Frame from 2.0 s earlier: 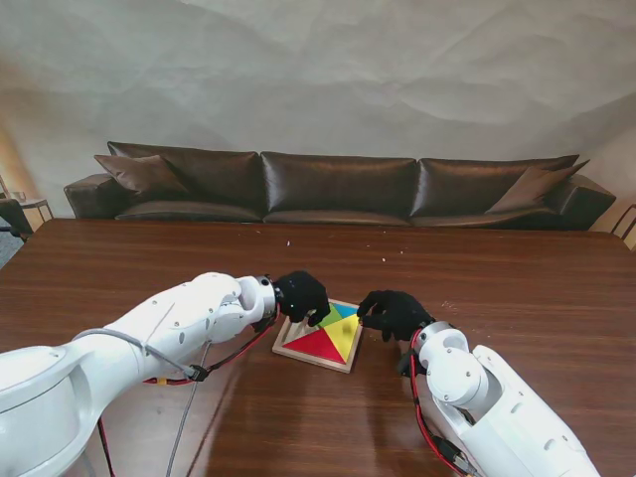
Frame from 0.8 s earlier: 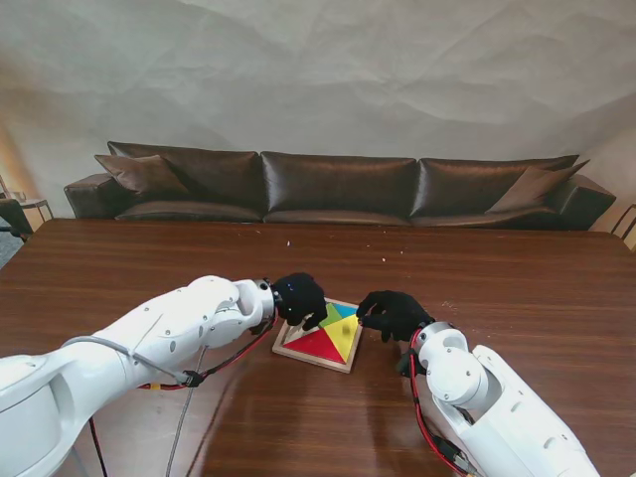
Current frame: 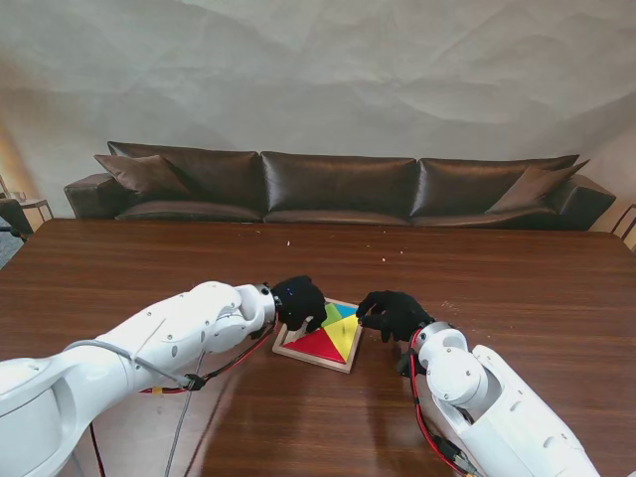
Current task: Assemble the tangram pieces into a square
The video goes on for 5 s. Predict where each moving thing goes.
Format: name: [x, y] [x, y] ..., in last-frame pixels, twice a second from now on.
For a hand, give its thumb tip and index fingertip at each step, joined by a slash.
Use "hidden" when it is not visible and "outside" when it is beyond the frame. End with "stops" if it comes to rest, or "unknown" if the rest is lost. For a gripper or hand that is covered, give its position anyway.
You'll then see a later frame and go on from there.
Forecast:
left hand: [294, 329]/[308, 331] [295, 328]/[314, 327] [295, 326]/[317, 324] [294, 323]/[320, 314] [293, 319]/[324, 305] [285, 327]/[303, 318] stops

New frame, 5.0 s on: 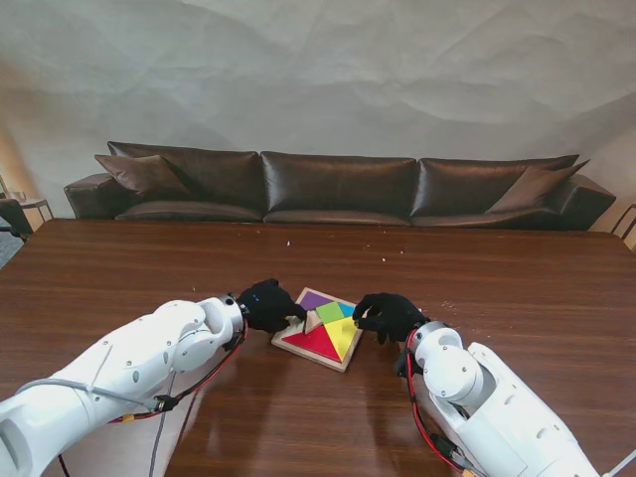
left hand: [287, 325]/[304, 318] [288, 326]/[305, 316] [289, 326]/[307, 315] [291, 323]/[308, 311] [295, 323]/[314, 311] [300, 329]/[321, 320] [300, 329]/[319, 320] [292, 321]/[306, 310] [253, 321]/[261, 302] [224, 330]/[230, 305] [221, 336]/[224, 309]

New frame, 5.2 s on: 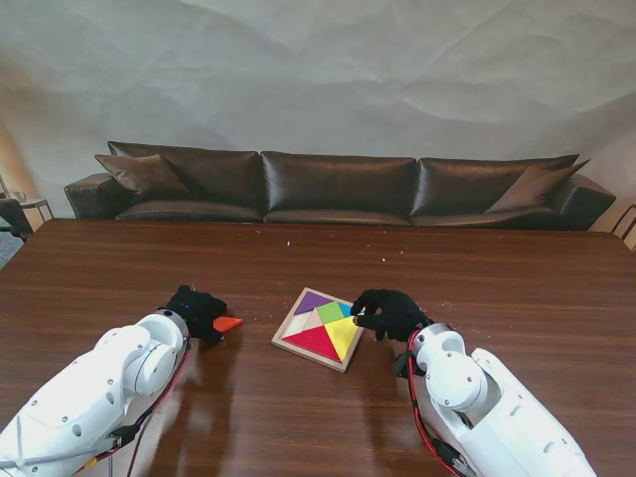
orange parallelogram piece: [216, 326] [217, 324] [217, 324] [217, 324] [217, 324] [219, 325] [221, 326] [220, 325] [218, 325] [236, 318] [277, 315]
left hand: [223, 338]/[225, 310] [221, 336]/[229, 306] [219, 337]/[233, 306] [219, 335]/[232, 308] [223, 334]/[231, 310] [227, 335]/[232, 312] [229, 334]/[235, 313] [224, 335]/[235, 314] [223, 335]/[232, 314] [243, 323]/[250, 305] [287, 319]/[291, 301]

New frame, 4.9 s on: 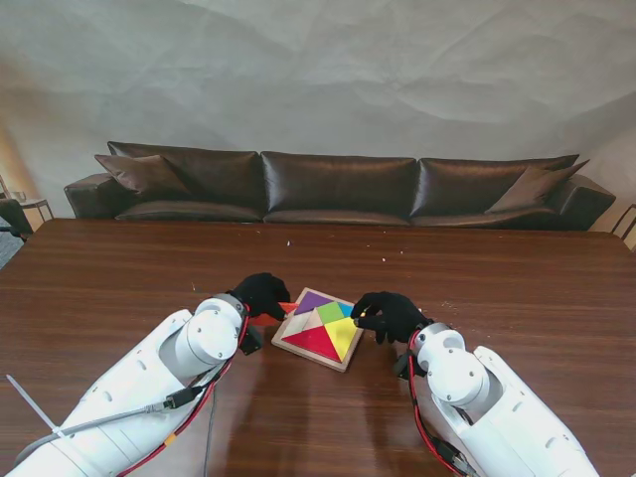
orange parallelogram piece: [272, 314] [297, 319] [299, 321] [301, 322] [302, 323] [301, 323] [298, 322] [297, 322] stops
left hand: [282, 318]/[287, 300] [308, 323]/[310, 305] [309, 325]/[312, 307] [310, 326]/[314, 309] [311, 327]/[315, 310] [311, 328]/[314, 311] [310, 326]/[311, 309] [310, 323]/[310, 307] [311, 319]/[308, 305] [312, 315]/[306, 302] [309, 311]/[301, 299]

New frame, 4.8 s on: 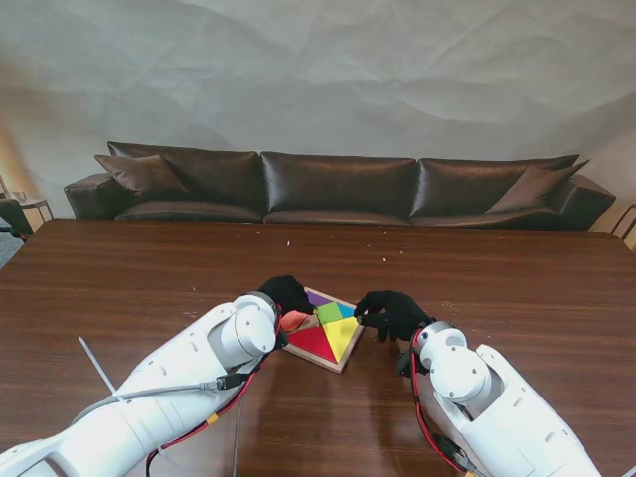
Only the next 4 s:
left hand: [312, 312]/[305, 300] [304, 309]/[295, 298] [296, 306]/[286, 297] [294, 309]/[283, 299] [296, 315]/[284, 303] [295, 314]/[284, 303] [293, 310]/[283, 300] [283, 307]/[278, 293] [276, 316]/[272, 291]
right hand: [357, 320]/[355, 314] [356, 320]/[354, 314] [356, 321]/[354, 315] [355, 321]/[353, 315] [355, 321]/[353, 316] [356, 318]/[354, 312] [358, 314]/[356, 306] [358, 303]/[358, 288] [369, 307]/[367, 284]

